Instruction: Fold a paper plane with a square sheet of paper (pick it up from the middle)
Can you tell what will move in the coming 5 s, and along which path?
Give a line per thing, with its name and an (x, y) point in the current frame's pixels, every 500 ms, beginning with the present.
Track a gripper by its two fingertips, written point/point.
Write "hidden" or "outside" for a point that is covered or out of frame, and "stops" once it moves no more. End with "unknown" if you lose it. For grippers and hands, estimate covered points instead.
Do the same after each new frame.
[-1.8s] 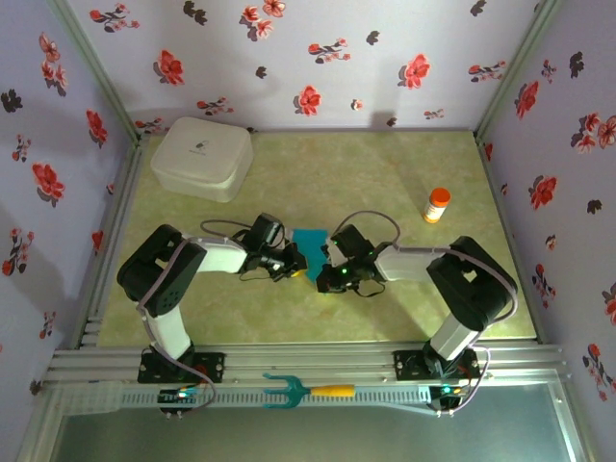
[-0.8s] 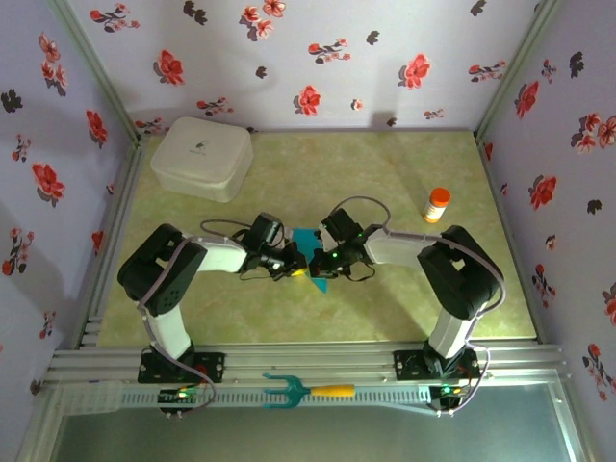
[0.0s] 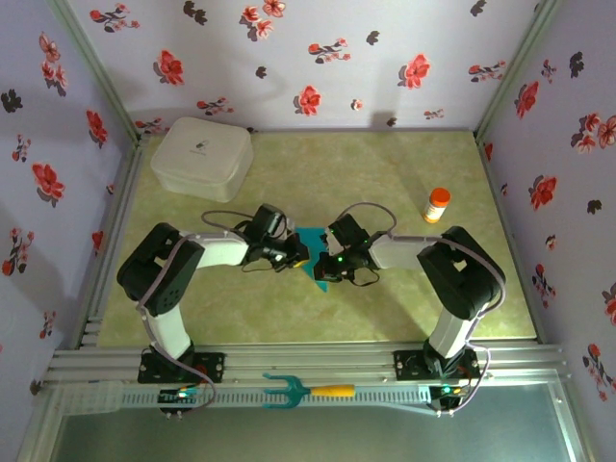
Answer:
robot's left gripper: (310, 259)/(310, 259) (302, 256)/(302, 256) (293, 251)/(294, 250) (310, 255)/(310, 255) (305, 261)/(305, 261) (304, 259)/(304, 259) (304, 259)/(305, 259) (304, 259)/(305, 259) (305, 258)/(305, 258) (314, 256)/(314, 255) (316, 264)/(316, 264)

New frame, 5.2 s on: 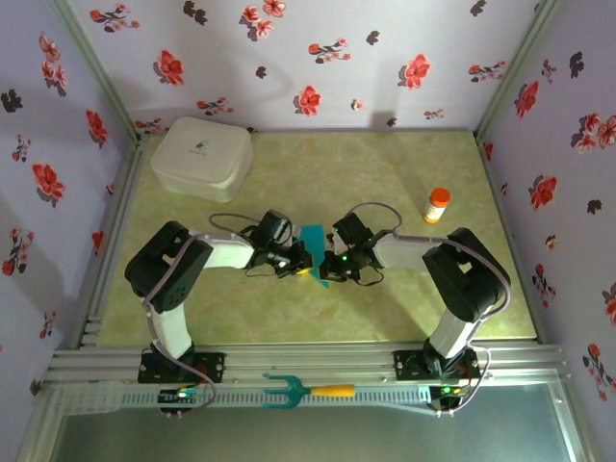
robot's left gripper: (313, 267)/(313, 267) (299, 257)/(300, 256) (287, 249)/(288, 249) (294, 248)/(297, 246) (291, 249)/(299, 245) (288, 245)/(299, 237) (292, 244)/(304, 236) (294, 246)/(305, 237) (297, 242)/(307, 235) (300, 244)/(307, 238) (305, 236)/(306, 236)
robot's right gripper: (322, 278)/(323, 278) (322, 278)/(323, 278) (323, 278)/(324, 278) (332, 266)/(339, 266) (325, 259)/(329, 259) (329, 256)/(330, 256) (331, 253)/(331, 253) (331, 252)/(331, 252) (332, 251)/(332, 251) (332, 250)/(332, 250) (334, 254)/(336, 254)

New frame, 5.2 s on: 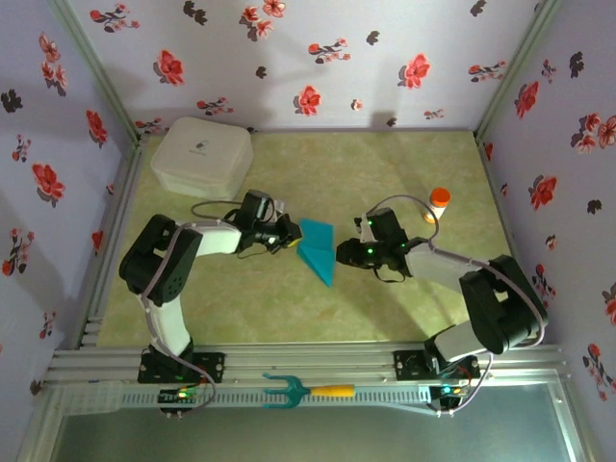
robot's left gripper: (303, 237)/(303, 237) (300, 235)/(300, 235) (298, 234)/(298, 234) (297, 235)/(298, 235) (294, 238)/(297, 235) (295, 236)/(296, 236) (291, 239)/(298, 234) (279, 234)/(289, 226) (281, 234)/(289, 228) (291, 236)/(293, 235) (298, 239)/(299, 239)
robot's right gripper: (338, 255)/(345, 257) (326, 263)/(337, 258) (320, 270)/(329, 261) (322, 266)/(327, 260) (321, 263)/(325, 260) stops

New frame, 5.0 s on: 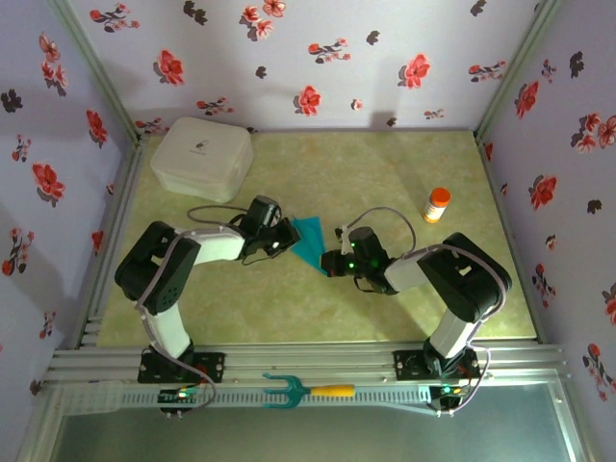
robot's left gripper: (298, 239)/(299, 239) (298, 245)/(298, 245) (297, 245)/(297, 245) (296, 245)/(296, 244) (298, 244)/(298, 244) (297, 247)/(297, 247) (297, 247)/(297, 247) (296, 248)/(297, 248) (295, 248)/(295, 247) (310, 232)/(310, 231) (313, 238)/(314, 237)

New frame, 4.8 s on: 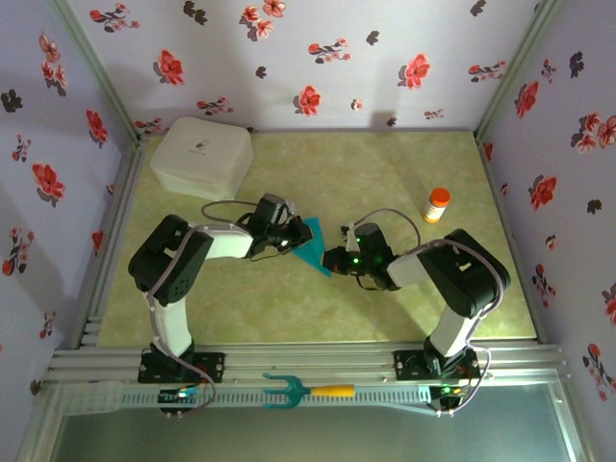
robot's right gripper: (322, 260)/(322, 261) (322, 260)/(322, 261) (322, 261)/(322, 261) (322, 261)/(322, 261) (321, 261)/(323, 262) (325, 267)/(326, 268) (328, 273)/(330, 274) (329, 275)/(331, 276) (330, 277)/(333, 278) (325, 253)/(325, 253) (315, 255)/(316, 255)

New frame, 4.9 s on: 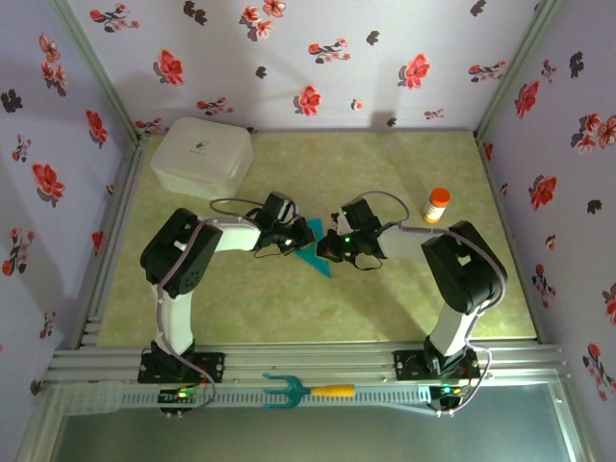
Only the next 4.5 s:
robot's right gripper: (316, 254)/(317, 254) (317, 261)/(317, 261) (325, 271)/(326, 271) (332, 275)/(333, 275) (319, 268)/(319, 268) (325, 273)/(325, 273) (333, 281)/(333, 281) (319, 255)/(320, 255) (323, 256)/(323, 256) (324, 258)/(324, 258)

